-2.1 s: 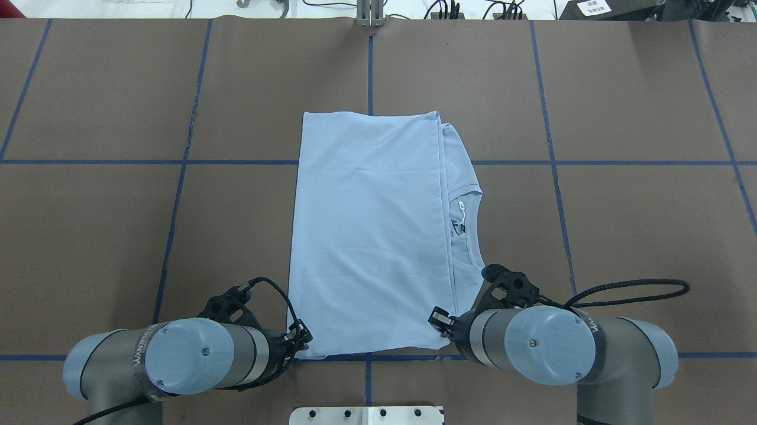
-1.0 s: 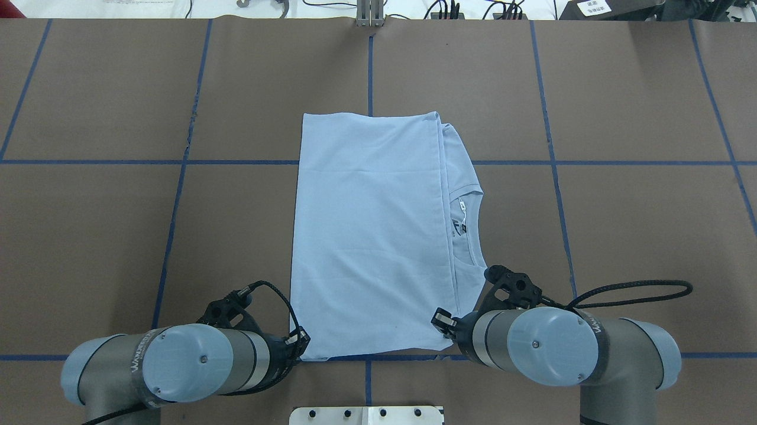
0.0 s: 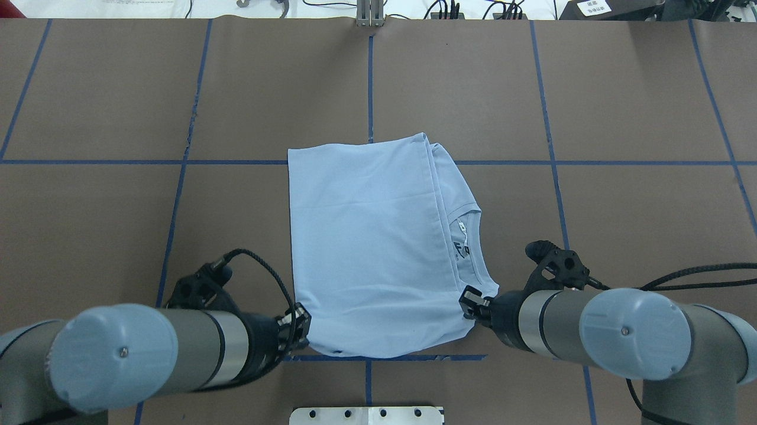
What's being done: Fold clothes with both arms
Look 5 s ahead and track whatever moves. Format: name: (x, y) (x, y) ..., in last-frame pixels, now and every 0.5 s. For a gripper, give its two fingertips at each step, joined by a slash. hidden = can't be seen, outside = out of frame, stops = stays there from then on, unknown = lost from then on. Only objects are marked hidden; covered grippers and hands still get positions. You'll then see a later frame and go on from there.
light blue t-shirt: (382, 249) (382, 211) (375, 200) (368, 192) stops
robot's left gripper: (304, 339)/(305, 339) (288, 213)/(288, 213) (279, 162)/(279, 162) (261, 111)/(272, 103) (256, 97)/(278, 82) (244, 92)/(266, 76) (243, 90)/(266, 74) (238, 88)/(261, 72) (219, 91)/(242, 78) (103, 78)/(130, 74) outside
robot's right gripper: (467, 309)/(469, 311) (444, 192)/(446, 194) (434, 149)/(437, 151) (422, 109)/(447, 122) (417, 100)/(454, 120) (403, 154)/(418, 160) (407, 165)/(407, 165) (438, 110)/(438, 110) (468, 74)/(468, 74) (583, 52)/(583, 52) (723, 53)/(723, 53)

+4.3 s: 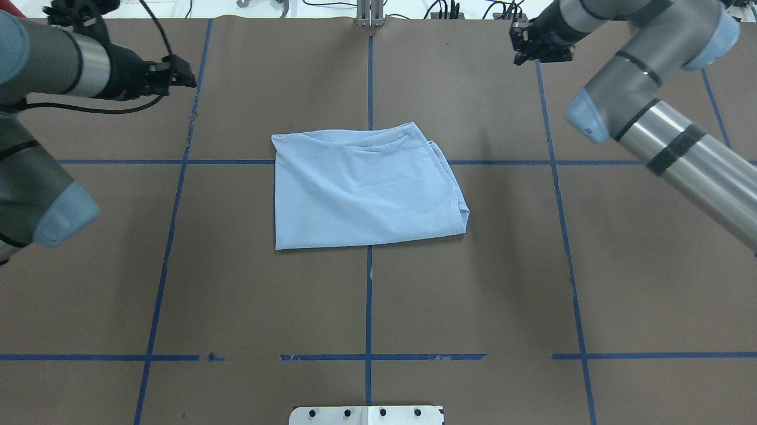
robot's left gripper: (166, 89)/(192, 81) outside/(11, 47) outside outside outside outside outside outside outside stops
robot's right gripper: (521, 61)/(521, 61) (674, 47)/(674, 47) outside outside outside outside (753, 150)/outside (750, 148)/outside (741, 153)/outside (736, 155)/outside (735, 155)/outside

